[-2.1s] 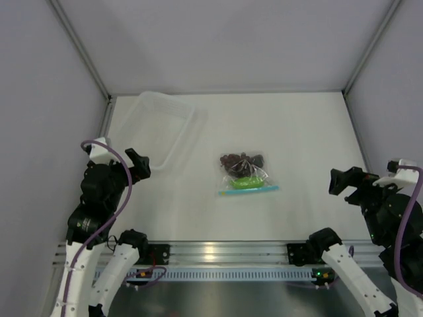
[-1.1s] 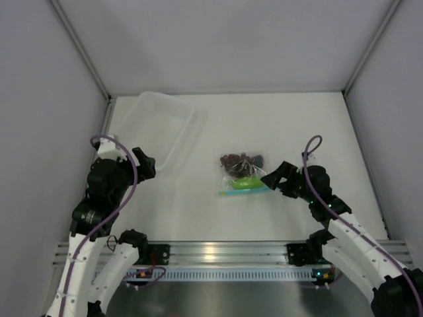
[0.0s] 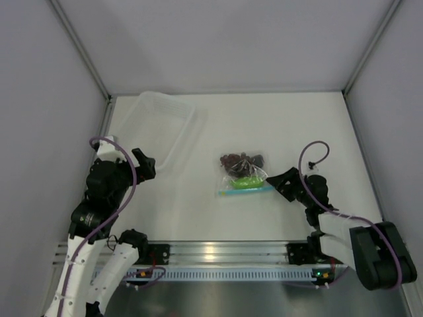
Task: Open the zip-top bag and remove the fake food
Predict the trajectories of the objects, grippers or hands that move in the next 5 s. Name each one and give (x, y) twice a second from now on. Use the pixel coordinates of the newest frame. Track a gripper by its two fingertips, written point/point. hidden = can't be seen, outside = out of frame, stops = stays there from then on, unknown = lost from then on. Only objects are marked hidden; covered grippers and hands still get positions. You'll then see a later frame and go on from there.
clear zip-top bag: (246, 173) (244, 172) (249, 171) (267, 172) (281, 170) (283, 161) (283, 158) (280, 152) stops
green toy cucumber: (248, 183) (246, 181) (251, 176) (266, 174) (279, 172) (280, 161) (280, 158) (276, 153) stops
dark red toy grapes: (237, 165) (236, 164) (244, 166) (266, 172) (287, 176) (290, 166) (290, 165) (281, 158) (287, 162) (286, 159) (286, 159)
dark purple toy fruit: (257, 161) (257, 161) (265, 161) (283, 164) hidden hidden hidden hidden hidden hidden hidden
robot's left gripper: (129, 165)/(153, 159) (129, 165)/(153, 160) (160, 162)/(181, 159) (208, 164)/(223, 177) (217, 158)/(229, 179) (221, 158)/(233, 180) (231, 163)/(239, 186) (241, 164)/(245, 181) (247, 168)/(248, 175) (248, 170)/(248, 170) (248, 167)/(248, 168)
robot's right gripper: (268, 178)/(275, 185) (265, 180)/(266, 180) (275, 169)/(275, 169) (285, 163)/(286, 163) (293, 154)/(294, 155) (297, 143)/(297, 143) (298, 137)/(298, 137) (298, 135)/(298, 135) (300, 133)/(300, 134) stops

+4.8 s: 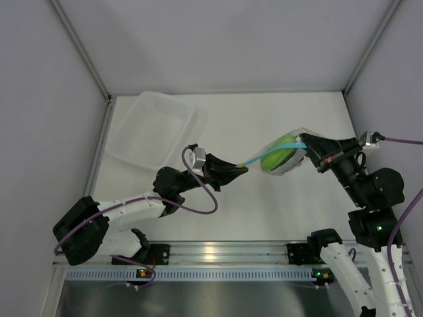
clear zip-top bag: (282, 152) (284, 151) (282, 153) (266, 160) (250, 174) (245, 184) (244, 189) (243, 192) (243, 193) (244, 191) (248, 188)
green toy cucumber: (278, 153) (280, 151) (276, 153) (263, 158) (253, 169) (250, 177) (250, 183) stops
dark red toy grapes: (286, 159) (286, 158) (284, 160) (259, 172) (240, 187) (235, 194) (234, 198) (232, 201) (231, 202) (229, 198) (227, 193)
dark purple toy fruit: hidden hidden hidden (287, 160) (256, 181) (245, 192) (243, 195) stops
robot's left gripper: (248, 168)/(248, 168) (250, 164)/(251, 165) (251, 165)/(251, 165) (242, 163)/(242, 164) (242, 170)/(242, 170) (243, 176)/(243, 176) (241, 183)/(241, 183) (239, 185)/(239, 185) (238, 185)/(238, 185) (236, 183)/(236, 183) (231, 180)/(231, 180)
robot's right gripper: (302, 133)/(302, 133) (304, 132)/(304, 133) (301, 133)/(301, 133) (290, 134)/(290, 137) (284, 141)/(291, 142) (257, 176)/(259, 164) (244, 175)/(246, 163) (236, 182)/(235, 173) (234, 180)/(234, 176) (236, 177)/(236, 176) (237, 176)/(237, 175)

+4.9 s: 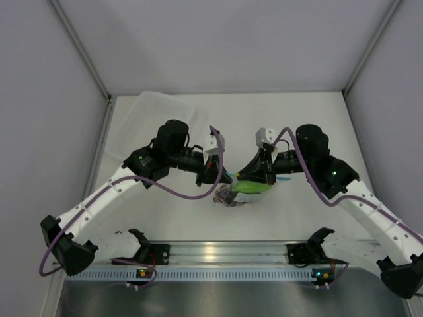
clear zip-top bag: (249, 189) (242, 184) (234, 171) (230, 165) (228, 160) (227, 159) (226, 164) (229, 167) (228, 168) (227, 168) (236, 168)
green toy cucumber: (252, 186) (244, 183) (236, 171) (232, 165) (228, 160) (227, 159) (229, 164) (235, 169) (234, 170) (232, 171) (238, 170)
dark red toy grapes: (228, 194) (221, 183) (219, 170) (217, 165) (215, 160) (212, 159) (209, 163) (211, 167) (211, 168) (210, 168) (223, 168)
dark purple toy fruit: (241, 198) (241, 194) (243, 184) (242, 179) (239, 175) (235, 173) (227, 173) (227, 176) (227, 177) (225, 176) (240, 177)
robot's left gripper: (232, 180)/(232, 180) (222, 167)/(222, 167) (212, 149)/(212, 150) (204, 138)/(204, 138) (201, 135)/(201, 135) (204, 139)/(204, 139) (212, 148)/(212, 148) (216, 151)/(216, 151) (217, 152)/(217, 152) (217, 152)/(217, 152) (205, 133)/(218, 148)
robot's right gripper: (237, 176)/(237, 175) (244, 174)/(244, 173) (251, 170)/(251, 169) (256, 166)/(257, 165) (257, 167)/(258, 166) (253, 174)/(257, 166) (244, 167)/(249, 159) (240, 162)/(244, 156) (234, 161)/(235, 159) (231, 162)/(231, 162) (239, 151)/(239, 151)

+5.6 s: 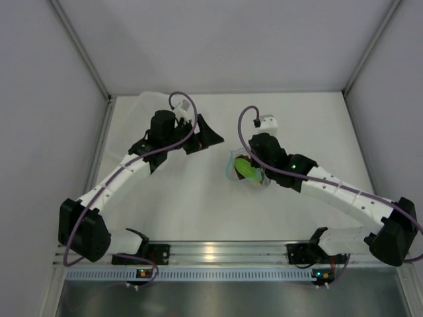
clear zip-top bag: (249, 168) (249, 168) (249, 169) (245, 174) (245, 176) (249, 179) (250, 179) (253, 180) (258, 181) (263, 183) (267, 183)
green toy cucumber: (247, 168) (247, 168) (247, 168) (243, 170) (246, 174) (247, 177) (249, 178) (252, 179) (256, 182) (258, 184) (261, 184)
dark red toy grapes: (243, 168) (245, 168) (247, 169) (250, 177) (252, 179) (251, 180) (252, 180) (255, 180) (259, 180) (264, 180) (267, 180)
dark purple toy fruit: (262, 178) (263, 179) (263, 181) (257, 186) (261, 189) (266, 187) (267, 188) hidden (272, 192) (275, 194) (278, 194)
robot's left gripper: (208, 146)/(223, 140) (220, 163)/(234, 158) (225, 174)/(225, 174) (218, 171)/(218, 171) (208, 172)/(218, 169) (226, 156)/(229, 155) (236, 169)/(239, 167) (243, 181)/(249, 178) (247, 185)/(255, 179) (250, 188)/(261, 181) (255, 187)/(262, 183)
robot's right gripper: (253, 152)/(254, 152) (255, 150)/(256, 150) (256, 150)/(257, 150) (261, 156)/(261, 156) (261, 158)/(261, 158) (258, 159)/(259, 159) (259, 161)/(260, 161) (262, 163)/(263, 163) (265, 167)/(265, 168) (266, 168)/(267, 168) (268, 170)/(268, 170)

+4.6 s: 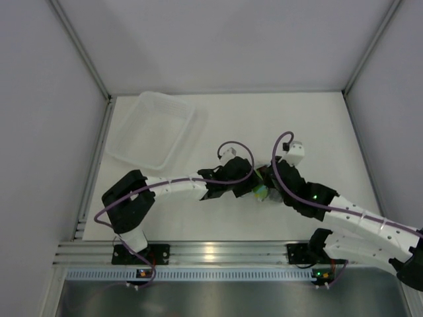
clear zip-top bag: (265, 183) (267, 183) (261, 183) (259, 180) (257, 178) (256, 177) (257, 179) (257, 179) (257, 181) (264, 180) (265, 180)
green toy cucumber: (259, 184) (261, 184) (259, 180) (237, 167) (203, 149) (168, 134) (149, 128) (156, 135) stops
robot's left gripper: (250, 189)/(262, 182) (254, 187)/(263, 182) (254, 180)/(263, 176) (245, 178)/(254, 174) (223, 167)/(232, 163) (156, 136)/(162, 128) (144, 133)/(149, 125) (142, 135)/(154, 120) (186, 129)/(201, 120) (226, 156)/(239, 154) (250, 177)/(263, 176)

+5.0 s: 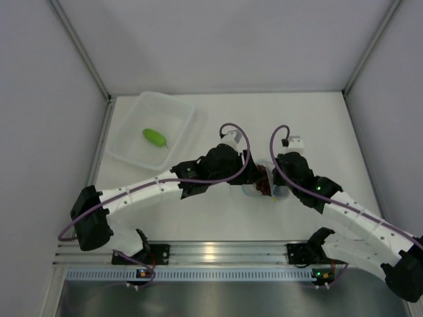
clear zip-top bag: (265, 180) (270, 183) (273, 184) (277, 186) (280, 189) (283, 192) (283, 191) (278, 188) (274, 186) (272, 186) (270, 184)
dark red toy grapes: (262, 180) (268, 183) (270, 183) (272, 184) (276, 186) (279, 187) (277, 186) (270, 186) (267, 182) (265, 181) (263, 178)
dark purple toy fruit: (281, 191) (285, 193) (285, 197) (286, 200) (286, 204) (292, 206) (292, 206) (287, 203) (282, 199) (281, 199) (276, 198)
robot's left gripper: (248, 176)/(262, 175) (257, 180)/(269, 178) (261, 181)/(273, 179) (266, 178)/(278, 178) (269, 179)/(281, 180) (282, 182)/(285, 182) (279, 182)/(279, 182) (270, 180)/(270, 180) (269, 174)/(269, 174) (267, 174)/(267, 174) (265, 170)/(265, 170)
robot's right gripper: (274, 170)/(274, 170) (274, 169)/(274, 169) (278, 172)/(278, 172) (282, 180)/(283, 180) (283, 182)/(283, 182) (284, 182)/(285, 182) (283, 183)/(283, 183) (278, 181)/(279, 181) stops

